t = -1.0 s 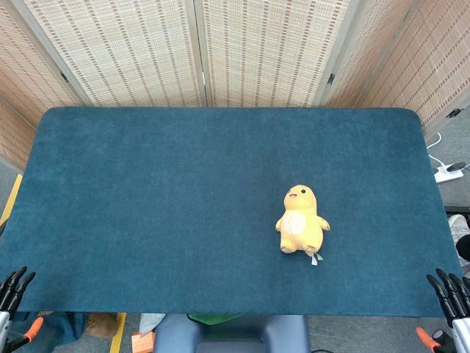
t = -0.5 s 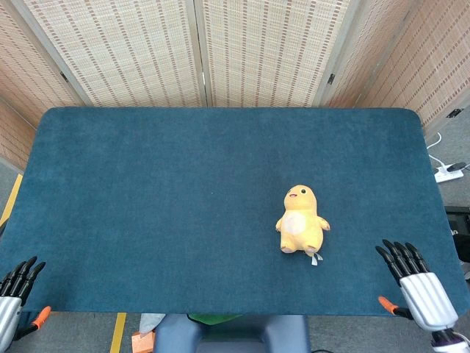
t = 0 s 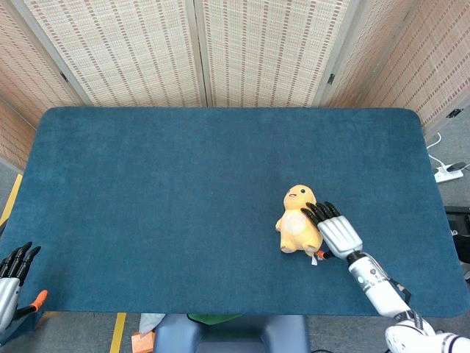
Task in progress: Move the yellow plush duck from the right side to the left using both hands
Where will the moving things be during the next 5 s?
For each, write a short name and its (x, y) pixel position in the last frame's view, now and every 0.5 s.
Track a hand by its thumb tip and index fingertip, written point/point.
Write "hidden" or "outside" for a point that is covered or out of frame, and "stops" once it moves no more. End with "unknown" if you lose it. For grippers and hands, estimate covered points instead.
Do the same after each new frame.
yellow plush duck: (302, 221) (278, 221) (218, 251) (205, 259) (206, 260) (206, 260) (206, 260) (204, 258) (172, 260) (131, 263) (118, 259)
left robot hand: (46, 291)/(40, 246) (37, 288)/(29, 245) (33, 288)/(23, 244) (32, 288)/(21, 243) (64, 288)/(59, 245) (136, 290)/(149, 249) (187, 293)/(211, 254) (201, 288)/(224, 259) (180, 285)/(194, 262) (137, 284)/(149, 260) (122, 279)/(138, 238)
right robot hand: (317, 253)/(301, 209) (295, 242)/(278, 210) (236, 265)/(215, 242) (226, 273)/(202, 246) (270, 285)/(247, 246) (363, 299)/(358, 253) (407, 307)/(410, 256) (410, 309)/(415, 256) (404, 312)/(406, 259) (380, 318)/(376, 266) (371, 318)/(366, 267)

